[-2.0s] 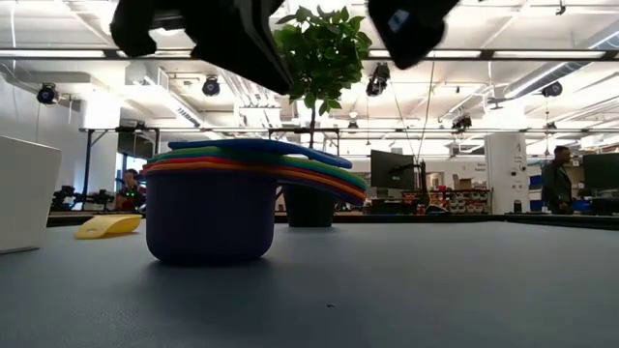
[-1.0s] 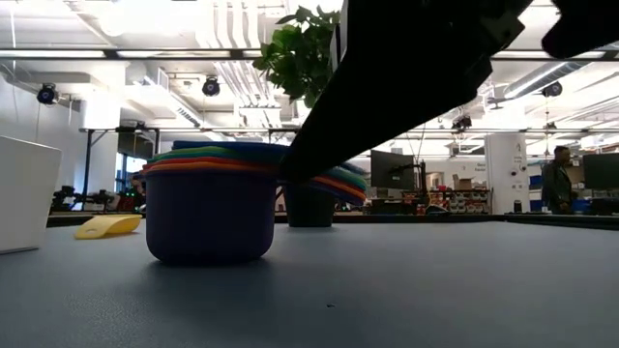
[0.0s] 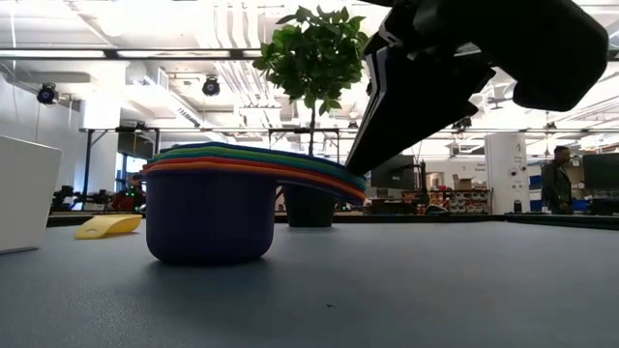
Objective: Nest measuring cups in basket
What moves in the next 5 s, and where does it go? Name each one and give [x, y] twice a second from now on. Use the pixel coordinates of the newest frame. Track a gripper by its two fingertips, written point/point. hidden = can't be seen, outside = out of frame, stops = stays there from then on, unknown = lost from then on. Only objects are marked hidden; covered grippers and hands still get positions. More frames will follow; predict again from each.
yellow measuring cup: [110, 226] [110, 226] [110, 226] [110, 226] [110, 226] [106, 226] [101, 225] [126, 206] [194, 73] [202, 94] [209, 114]
robot's left gripper: outside [207, 15]/[207, 15] [174, 122]/[174, 122] [139, 193]/[139, 193] [141, 207]/[145, 208] [131, 212]/[137, 214] [129, 218]/[132, 219] [156, 199]/[156, 199] [190, 63]/[190, 63] [187, 12]/[187, 12] [191, 85]/[191, 85]
robot's right gripper: [359, 188]/[359, 188] [382, 127]/[382, 127] [381, 46]/[381, 46] outside outside stops

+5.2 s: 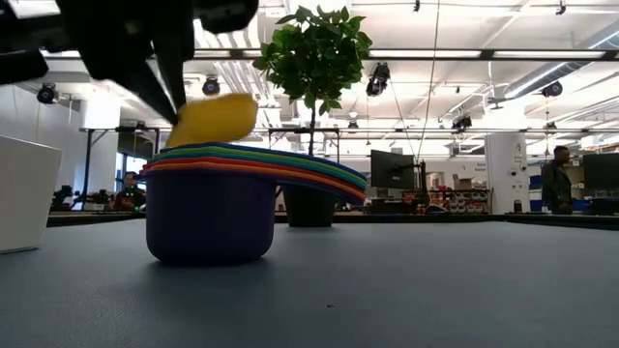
yellow measuring cup: [212, 122] [221, 133] [219, 133] [217, 144] [217, 144] [215, 146] [213, 150] stops
robot's left gripper: [185, 117]/[185, 117] [197, 143]/[190, 145] [210, 99]/[190, 105] [210, 89]/[200, 93] [143, 154]/[143, 154] [174, 193]/[174, 193] [211, 178]/[211, 178] [241, 163]/[241, 163] [272, 137]/[272, 137] [291, 118]/[291, 118] [264, 140]/[264, 140]

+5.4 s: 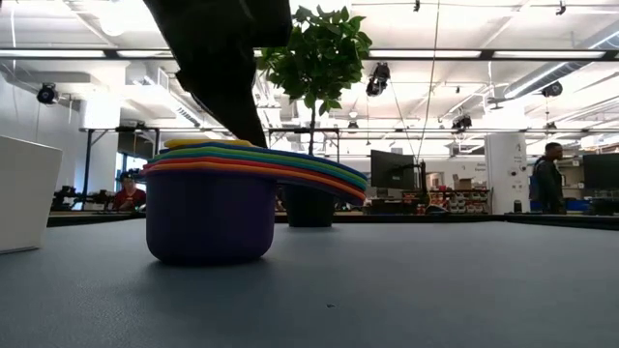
yellow measuring cup: [211, 153] [211, 153] [211, 153] [211, 153] [214, 153] [217, 153] [218, 153] [219, 153] [224, 153] [229, 153] [232, 153]
robot's left gripper: [263, 151]/[263, 151] [274, 167]/[274, 167] [274, 168]/[274, 168] [278, 178]/[278, 178] [289, 165]/[289, 165] [295, 152]/[295, 152] [286, 166]/[286, 166] stops

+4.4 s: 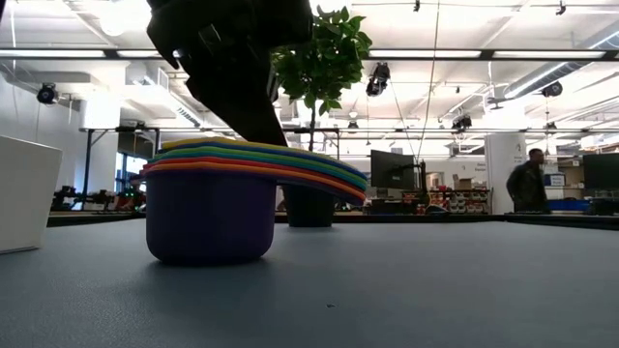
robot's left gripper: [288, 163]/[288, 163] [286, 162]/[286, 162] [285, 161]/[285, 161] [284, 137]/[284, 137] [254, 68]/[254, 68] [198, 41]/[198, 41] [198, 74]/[131, 38] [214, 124]/[145, 124] [221, 133]/[153, 139] [223, 174]/[164, 205] [221, 189]/[186, 216]

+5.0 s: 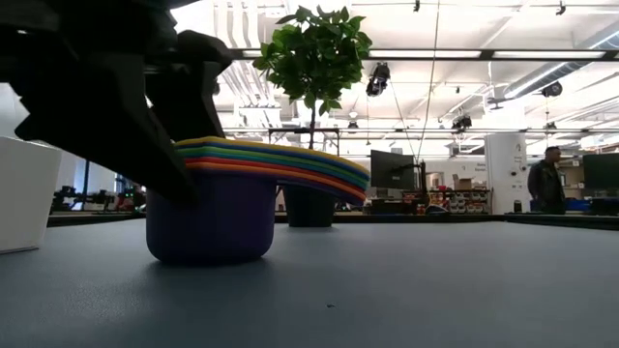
purple measuring cup: [221, 213] [216, 213] [212, 213] [221, 172] [227, 73] [128, 15] [40, 41] [14, 66] hidden hidden [5, 130]
orange measuring cup: [226, 195] [222, 195] [218, 195] [226, 154] [233, 52] hidden [35, 31] [20, 48] hidden hidden [11, 125]
red measuring cup: [227, 187] [223, 187] [219, 187] [227, 145] [235, 44] hidden [38, 27] [22, 44] hidden [3, 132] [11, 125]
green measuring cup: [229, 176] [225, 176] [221, 176] [229, 134] [238, 35] hidden [46, 23] [24, 38] hidden [7, 129] [14, 122]
blue measuring cup: [231, 166] [227, 166] [222, 166] [231, 126] [240, 27] hidden [53, 20] [27, 31] hidden [11, 126] [16, 120]
yellow measuring cup: [233, 154] [229, 154] [224, 154] [233, 115] [242, 16] hidden hidden hidden hidden hidden [14, 113]
robot's left gripper: [221, 189]/[186, 216] [211, 196]/[193, 209] [207, 180]/[190, 191] [220, 135]/[206, 142] [226, 32]/[218, 29] outside outside outside outside outside outside

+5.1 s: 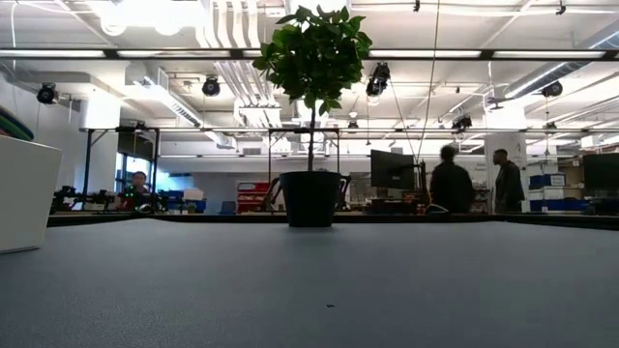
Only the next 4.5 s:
green measuring cup: [15, 121] [7, 131] hidden hidden hidden hidden hidden hidden hidden hidden

